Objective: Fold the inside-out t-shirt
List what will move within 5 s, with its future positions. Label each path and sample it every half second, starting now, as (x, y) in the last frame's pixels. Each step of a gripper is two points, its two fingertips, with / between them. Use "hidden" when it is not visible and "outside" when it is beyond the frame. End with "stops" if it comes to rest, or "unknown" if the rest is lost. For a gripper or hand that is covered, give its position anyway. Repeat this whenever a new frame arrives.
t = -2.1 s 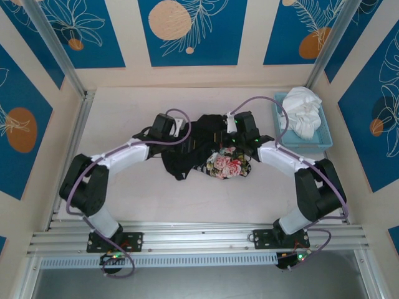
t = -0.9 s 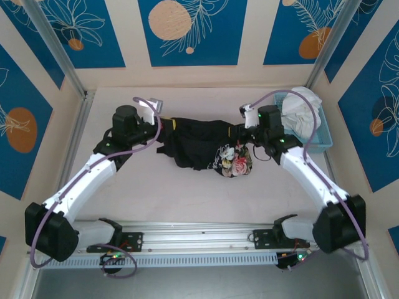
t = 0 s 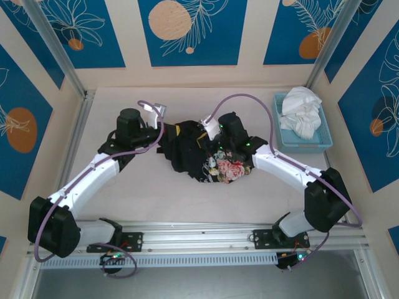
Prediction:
robot's left gripper: (179, 127)/(179, 127) (168, 128)/(168, 128) (167, 132)/(167, 132) (167, 133)/(167, 133) (165, 134)/(165, 134) (161, 137)/(172, 139) (182, 146)/(188, 148) (185, 140)/(189, 141) (185, 137)/(185, 137) stops
robot's right gripper: (199, 139)/(199, 139) (208, 132)/(208, 132) (188, 145)/(194, 139) (181, 145)/(189, 139) (192, 136)/(193, 136) (197, 130)/(197, 130) (197, 128)/(198, 128) (198, 128)/(198, 128) (202, 128)/(202, 128) (208, 132)/(213, 131) (196, 145)/(201, 141)

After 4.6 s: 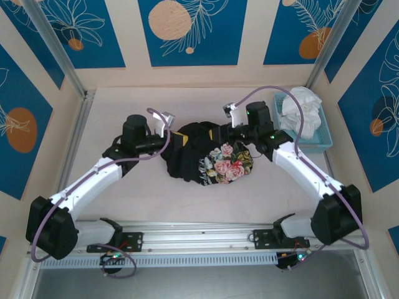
robot's left gripper: (186, 137)/(186, 137) (187, 137)/(187, 137) (187, 137)/(187, 137) (182, 134)/(182, 134) (180, 134)/(180, 134) (177, 136)/(184, 139) (200, 134)/(204, 137) (203, 131)/(203, 131) (201, 129)/(201, 129) (193, 127)/(193, 127) (189, 126)/(189, 126)
robot's right gripper: (209, 133)/(215, 131) (194, 147)/(200, 143) (193, 140)/(193, 139) (209, 131)/(209, 131) (211, 125)/(211, 125) (208, 122)/(208, 122) (208, 122)/(208, 122) (216, 123)/(221, 123) (204, 146)/(207, 146) (220, 138)/(220, 138) (219, 134)/(223, 132)

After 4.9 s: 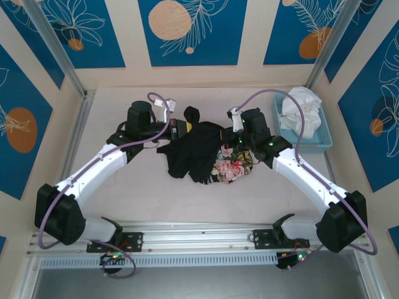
robot's left gripper: (190, 126)/(190, 126) (189, 124)/(189, 124) (185, 127)/(185, 127) (180, 133)/(186, 133) (175, 136)/(182, 136) (176, 140)/(185, 139) (182, 133)/(182, 133) (186, 123)/(186, 123) (186, 124)/(186, 124) (178, 126)/(178, 126) (172, 127)/(177, 128)
robot's right gripper: (223, 132)/(224, 132) (198, 140)/(204, 134) (202, 130)/(202, 130) (201, 129)/(201, 129) (204, 127)/(204, 127) (205, 126)/(205, 126) (210, 126)/(210, 126) (211, 136)/(215, 135) (195, 140)/(203, 132) (211, 121)/(211, 121) (205, 124)/(205, 124)

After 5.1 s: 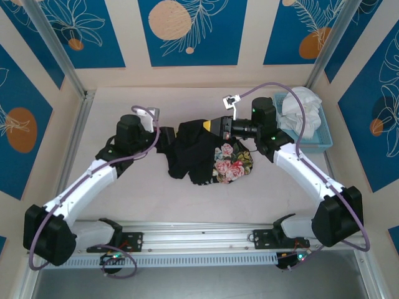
robot's left gripper: (167, 129)/(175, 130) (176, 139)/(181, 140) (181, 142)/(187, 142) (183, 144)/(189, 144) (189, 140)/(190, 140) (183, 129)/(183, 129) (164, 136)/(164, 136) (166, 148)/(166, 148) (185, 148)/(185, 148) (191, 145)/(191, 145) (190, 147)/(190, 147)
robot's right gripper: (204, 124)/(205, 124) (203, 123)/(203, 123) (204, 125)/(204, 125) (203, 124)/(203, 124) (204, 126)/(204, 126) (207, 126)/(207, 126) (210, 126)/(210, 126) (219, 139)/(219, 139) (230, 143)/(233, 143) (219, 145)/(229, 139) (197, 167)/(207, 153)

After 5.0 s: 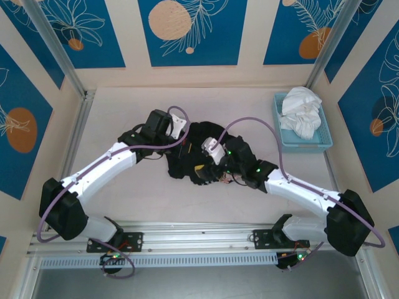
black floral t-shirt: (205, 153) (205, 153) (205, 153) (205, 153) (205, 153) (205, 153) (205, 153) (206, 153) (205, 153) (198, 142) (187, 139)
robot's left gripper: (190, 147)/(190, 147) (190, 147)/(190, 147) (190, 146)/(190, 146) (184, 142)/(190, 146) (187, 140)/(196, 152) (196, 143)/(202, 154) (195, 145)/(195, 145) (175, 140)/(175, 140) (164, 131)/(165, 131) (144, 106)/(144, 106) (124, 92)/(124, 92)
robot's right gripper: (197, 167)/(207, 153) (194, 158)/(202, 149) (200, 154)/(200, 153) (207, 150)/(207, 150) (208, 148)/(208, 148) (208, 149)/(208, 149) (215, 143)/(222, 141) (230, 143)/(240, 142) (239, 136)/(239, 136) (259, 115)/(260, 116) (240, 133)/(241, 133)

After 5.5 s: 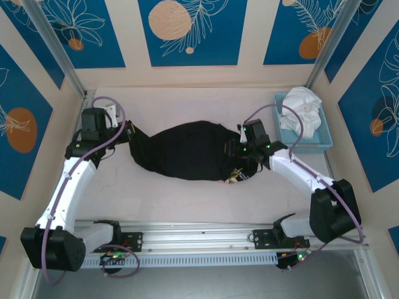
black floral t-shirt: (194, 153) (195, 153) (195, 153) (189, 151) (183, 150) (185, 151) stops
robot's left gripper: (131, 128)/(131, 128) (133, 128)/(133, 128) (133, 128)/(133, 128) (106, 97)/(106, 97) (109, 114)/(109, 114) (111, 116)/(111, 116) (113, 116)/(113, 116) stops
robot's right gripper: (228, 148)/(238, 148) (234, 140)/(244, 142) (235, 135)/(235, 135) (242, 111)/(243, 111) (196, 158)/(199, 157) (211, 143)/(220, 142) (200, 154)/(211, 151) (214, 148)/(219, 147) (219, 146)/(222, 146) (213, 147)/(217, 147) (228, 126)/(228, 126)

